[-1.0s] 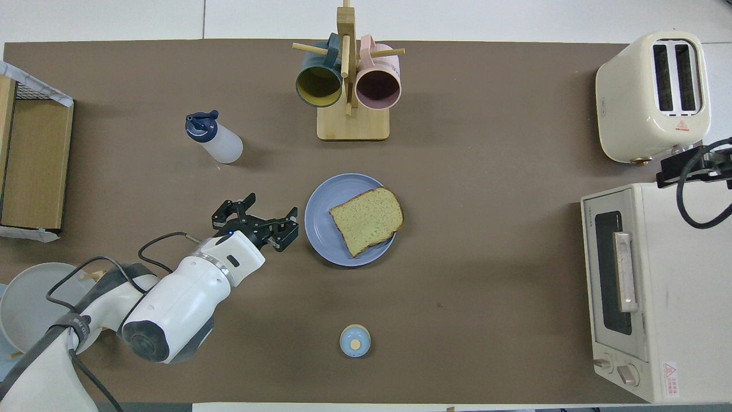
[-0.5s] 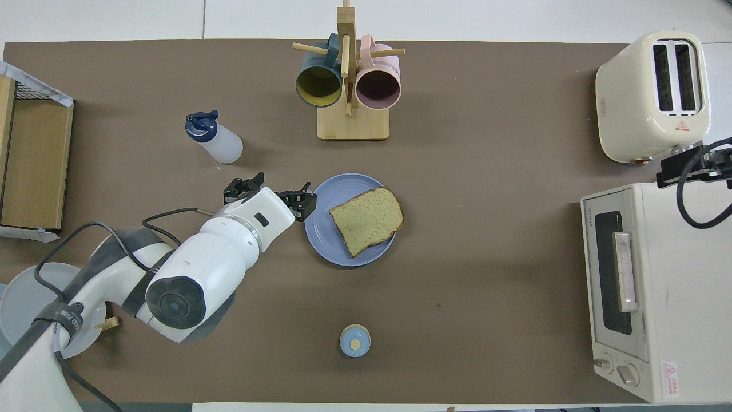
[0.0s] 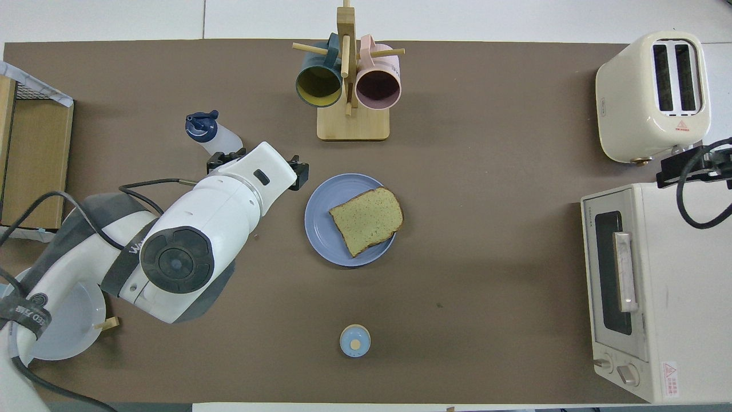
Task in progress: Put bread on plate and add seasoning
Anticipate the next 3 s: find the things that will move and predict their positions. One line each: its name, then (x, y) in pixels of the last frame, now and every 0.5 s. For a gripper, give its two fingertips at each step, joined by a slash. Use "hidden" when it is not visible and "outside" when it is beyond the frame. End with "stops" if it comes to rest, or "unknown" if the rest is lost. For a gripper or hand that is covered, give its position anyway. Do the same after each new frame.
robot's left gripper: (292, 157)/(244, 152) (269, 135)/(216, 133) (190, 132)/(132, 127) (132, 163)/(72, 157) (122, 186)/(61, 181) (114, 187)/(51, 181) (100, 176)/(39, 177)

